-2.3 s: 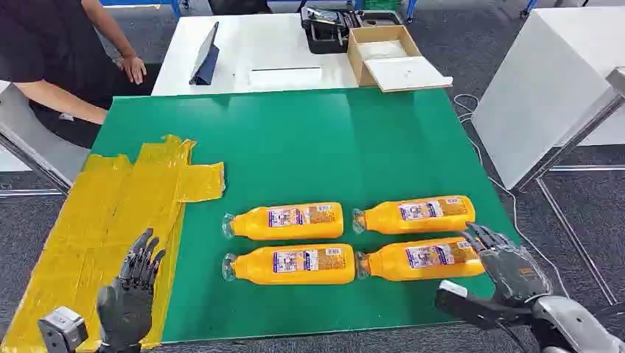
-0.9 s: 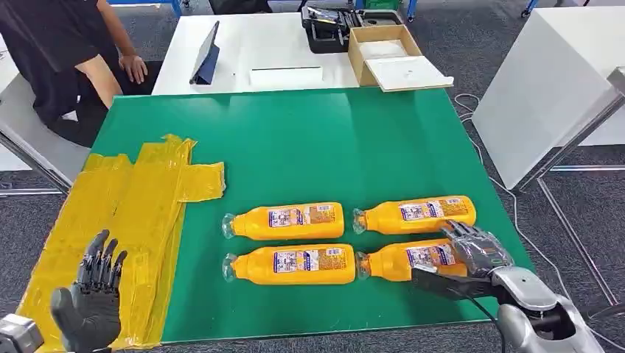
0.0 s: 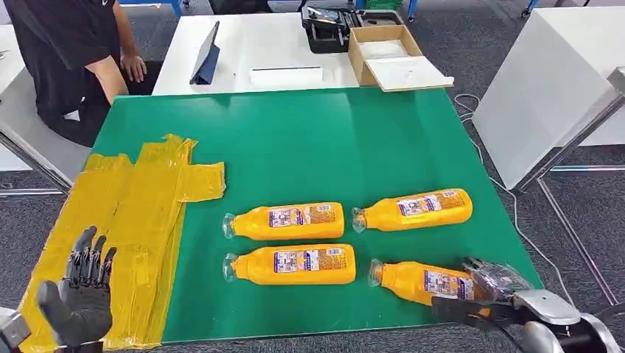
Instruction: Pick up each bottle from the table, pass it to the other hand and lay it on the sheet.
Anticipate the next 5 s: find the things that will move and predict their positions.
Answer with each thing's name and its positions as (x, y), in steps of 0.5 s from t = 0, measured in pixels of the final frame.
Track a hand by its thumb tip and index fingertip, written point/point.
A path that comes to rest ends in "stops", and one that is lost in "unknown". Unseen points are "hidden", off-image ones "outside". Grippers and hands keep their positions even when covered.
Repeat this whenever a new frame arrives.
orange detergent bottle: (436, 285) (452, 274) (464, 257) (445, 210) (357, 168) (319, 149) (277, 129) (243, 120) (231, 126) (223, 134) (215, 143)
left robot hand: (46, 285)/(93, 228) (64, 265)/(107, 216) (81, 247)/(121, 204) (102, 232)/(135, 192) (166, 199)/(178, 160) (214, 196)/(203, 148) (250, 185)/(230, 136) (254, 165)/(222, 128) (250, 158)/(215, 119) (247, 154)/(211, 110) (244, 151)/(207, 101)
right robot hand: (463, 310)/(465, 263) (483, 300)/(487, 256) (500, 285)/(503, 241) (483, 249)/(482, 197) (390, 210)/(395, 159) (353, 196)/(360, 145) (309, 185)/(320, 132) (276, 179)/(289, 127) (262, 184)/(274, 135) (252, 191)/(263, 146) (242, 198)/(252, 157)
human hand on the left: outside outside outside outside outside outside outside (114, 21)/(126, 36) (99, 17)/(110, 26) (80, 10)/(90, 14) (60, 4)/(70, 2)
human hand on the right: (122, 66)/(132, 80) (125, 68)/(133, 81) (128, 70)/(134, 82) (128, 70)/(134, 82) (128, 70)/(133, 82) (126, 69)/(131, 80) (122, 67)/(132, 80) (127, 68)/(141, 79) (103, 69)/(116, 81) (70, 71)/(83, 83) (38, 72)/(49, 85)

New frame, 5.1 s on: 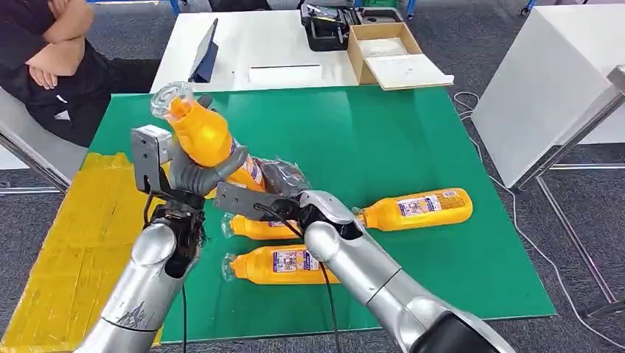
orange detergent bottle: (213, 144) (208, 148) (204, 152) (201, 155) (167, 162) (132, 139) (113, 134) (156, 167) (190, 200) (196, 210) (196, 213)
left robot hand: (243, 150)/(206, 99) (235, 153)/(211, 109) (226, 156)/(216, 118) (199, 148)/(201, 114) (160, 149)/(161, 119) (158, 143)/(124, 103) (144, 145)/(131, 98) (184, 183)/(187, 142) (213, 217)/(217, 178) (218, 227)/(217, 181) (214, 216)/(209, 171)
right robot hand: (240, 200)/(250, 159) (239, 203)/(249, 162) (238, 205)/(248, 165) (246, 207)/(250, 156) (335, 200)/(336, 145) (388, 198)/(389, 143) (401, 194)/(402, 140) (407, 197)/(409, 145) (403, 206)/(404, 154) (400, 214)/(400, 161) (401, 223)/(399, 171)

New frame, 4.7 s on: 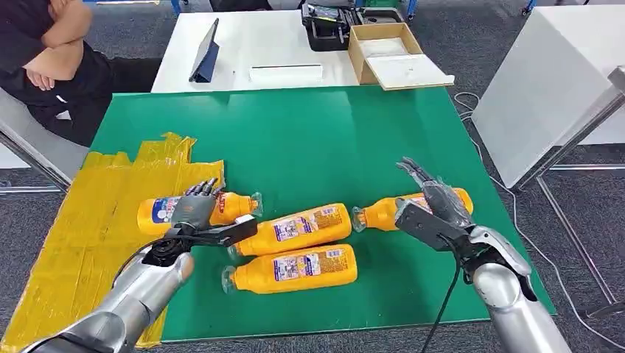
orange detergent bottle: (196, 212) (196, 213) (196, 214) (196, 214) (191, 210) (163, 192) (135, 173) (140, 136) (165, 87) (176, 67) (176, 67)
left robot hand: (219, 228)/(215, 179) (206, 193)/(196, 153) (150, 168)/(144, 134) (72, 166)/(79, 130) (11, 160)/(29, 125) (24, 143)/(40, 111) (36, 125)/(51, 96) (37, 121)/(52, 94) (32, 126)/(45, 101) (24, 130)/(38, 106) (15, 134)/(31, 110)
right robot hand: (399, 216)/(398, 163) (406, 233)/(404, 182) (403, 255)/(399, 201) (388, 275)/(382, 215) (372, 290)/(363, 227) (345, 287)/(338, 228) (319, 284)/(314, 228) (310, 282)/(305, 228) (313, 280)/(307, 228) (316, 279)/(309, 230) (318, 280)/(313, 232)
human hand on the left: (49, 4)/(60, 0) (49, 4)/(60, 0) (50, 4)/(61, 0) (52, 4)/(62, 0) (56, 15)/(67, 11) (69, 72)/(85, 67) (81, 129)/(103, 123) (109, 128)/(128, 133) (148, 89)/(158, 113) (140, 58)/(146, 83) (99, 34)/(107, 45)
human hand on the right: (25, 73)/(36, 87) (25, 73)/(36, 87) outside outside outside outside (110, 66)/(121, 76) (110, 65)/(121, 74) (110, 62)/(120, 71) (92, 62)/(102, 73) (63, 64)/(73, 76)

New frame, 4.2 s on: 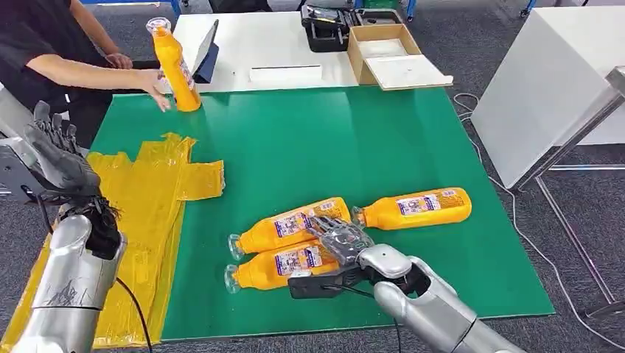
orange detergent bottle: (294, 264) (294, 265) (295, 265) (295, 265) (295, 266) (295, 269) (296, 275) (302, 272) (315, 217) (326, 172) (319, 152)
left robot hand: (29, 128)/(42, 103) (20, 132)/(35, 108) (11, 136)/(29, 112) (3, 141)/(21, 116) (1, 150)/(11, 119) (0, 155)/(4, 120) (0, 153)/(4, 119) (0, 149)/(5, 117) (16, 151)/(33, 121) (83, 156)/(86, 116) (170, 162)/(158, 112)
right robot hand: (314, 279)/(308, 228) (317, 280)/(311, 231) (319, 280)/(314, 233) (322, 281)/(316, 235) (323, 283)/(315, 238) (324, 286)/(317, 242) (327, 293)/(322, 248) (335, 289)/(332, 247) (347, 253)/(350, 206) (352, 227)/(363, 177) (344, 212)/(359, 162)
human hand on the left: (164, 73)/(170, 105) (123, 48)/(131, 68) (82, 24)/(92, 30) (49, 4)/(60, 0) stops
human hand on the right: (109, 61)/(119, 70) (80, 63)/(91, 74) (51, 65)/(62, 78) (28, 67)/(39, 81) (26, 71)/(37, 84) stops

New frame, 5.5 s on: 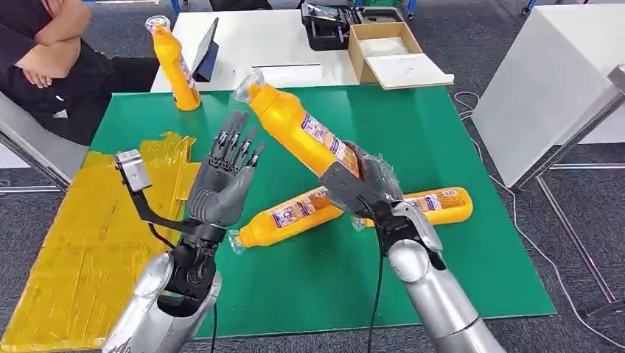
orange detergent bottle: (302, 134) (304, 108) (298, 96) (297, 93) (302, 96) (278, 105) (251, 113) (236, 112) (228, 116) (224, 117) (162, 107)
left robot hand: (251, 169)/(237, 114) (272, 150)/(257, 96) (272, 133)/(250, 87) (266, 124)/(240, 85) (254, 120)/(226, 83) (265, 120)/(229, 84) (279, 120)/(234, 84) (279, 116)/(247, 80) (269, 114)/(250, 86) (260, 112)/(240, 91) (192, 100)/(168, 80)
right robot hand: (329, 195)/(347, 143) (329, 173)/(350, 122) (323, 164)/(345, 112) (322, 161)/(343, 109) (326, 163)/(347, 111) (312, 170)/(326, 113) (295, 176)/(302, 114) (284, 176)/(290, 110) (276, 177)/(279, 115) (270, 179)/(271, 119) (294, 203)/(303, 156)

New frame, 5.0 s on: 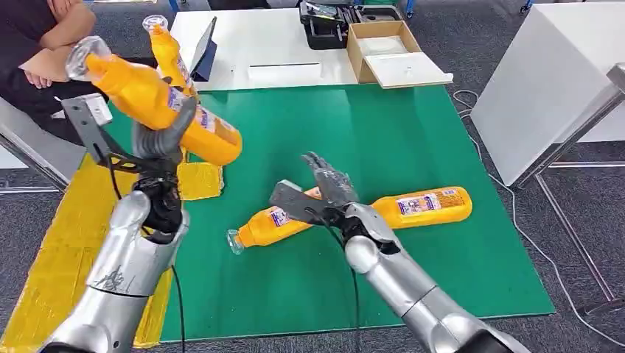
orange detergent bottle: (162, 107) (104, 139) (131, 159) (158, 181) (179, 207) (182, 208) (185, 209) (179, 205) (96, 164) (73, 126) (119, 104)
left robot hand: (192, 100)/(168, 80) (140, 134)/(113, 115) (149, 170)/(144, 137) (162, 205)/(175, 161) (186, 228)/(196, 186) (188, 216)/(188, 178) (191, 203)/(180, 169) (90, 155)/(73, 121) (24, 138)/(6, 105) (12, 146)/(0, 117) (6, 158)/(0, 131)
right robot hand: (294, 203)/(303, 156) (352, 198)/(362, 156) (363, 201)/(373, 159) (372, 204)/(381, 161) (373, 210)/(380, 165) (374, 219)/(380, 173) (374, 229)/(381, 181) (402, 229)/(411, 179) (421, 217)/(427, 170) (426, 215)/(422, 170) (431, 221)/(411, 177)
human hand on the left: (53, 4)/(63, 0) (53, 4)/(63, 0) (53, 4)/(63, 0) (53, 4)/(63, 0) (56, 12)/(65, 10) (70, 56)/(79, 60) (84, 99)/(93, 110) (124, 163)/(117, 185) (68, 145)/(57, 161) (49, 112)/(41, 121) (95, 98)/(89, 108)
human hand on the right: (24, 71)/(35, 85) (26, 71)/(37, 85) (26, 72)/(37, 85) (26, 72)/(36, 85) (34, 71)/(45, 84) (72, 66)/(85, 77) (110, 61)/(126, 70) (117, 64)/(134, 72) stops

